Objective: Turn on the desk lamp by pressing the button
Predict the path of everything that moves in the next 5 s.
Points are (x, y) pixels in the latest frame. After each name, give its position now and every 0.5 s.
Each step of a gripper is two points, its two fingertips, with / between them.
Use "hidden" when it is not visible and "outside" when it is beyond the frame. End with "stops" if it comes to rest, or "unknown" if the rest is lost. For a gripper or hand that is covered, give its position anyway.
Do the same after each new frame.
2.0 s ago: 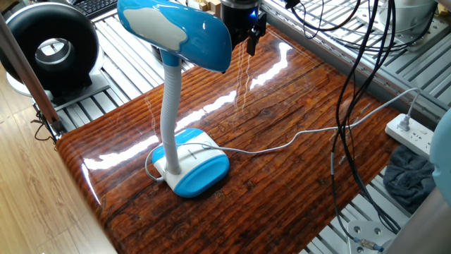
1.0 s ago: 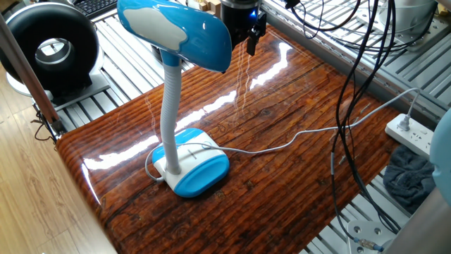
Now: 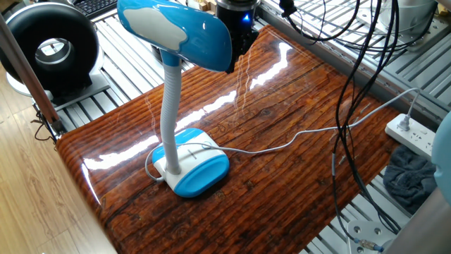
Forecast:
gripper: (227, 70)/(227, 70) (227, 74)/(228, 74) (225, 69)/(225, 69) (215, 74)/(215, 74) (214, 80)/(214, 80) (217, 83)/(217, 83) (213, 88)/(213, 88) (208, 97)/(208, 97) (205, 105)/(205, 105) (207, 109)/(207, 109) (214, 110)/(214, 109)

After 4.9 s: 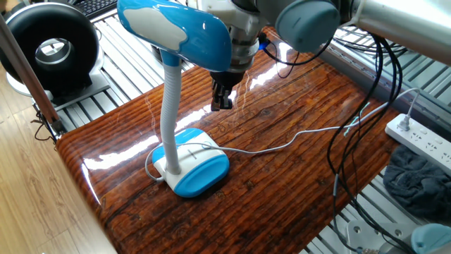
gripper: (214, 110)/(214, 109) (212, 106)/(212, 106) (209, 103)/(209, 103) (205, 104)/(205, 104) (205, 102)/(205, 102) (203, 106)/(203, 105) (207, 115)/(207, 114) (207, 128)/(207, 128) (207, 138)/(207, 138) (207, 142)/(207, 141) (205, 146)/(205, 146)

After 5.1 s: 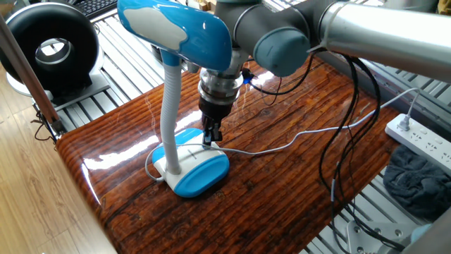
gripper: (206, 146)/(206, 146) (219, 135)/(219, 134) (218, 133)/(218, 133) (211, 137)/(211, 137) (210, 139)/(209, 139) (207, 140)/(207, 140) (207, 143)/(207, 143) (206, 146)/(206, 145) (206, 145)/(206, 145) (202, 142)/(202, 142) (200, 139)/(200, 139)

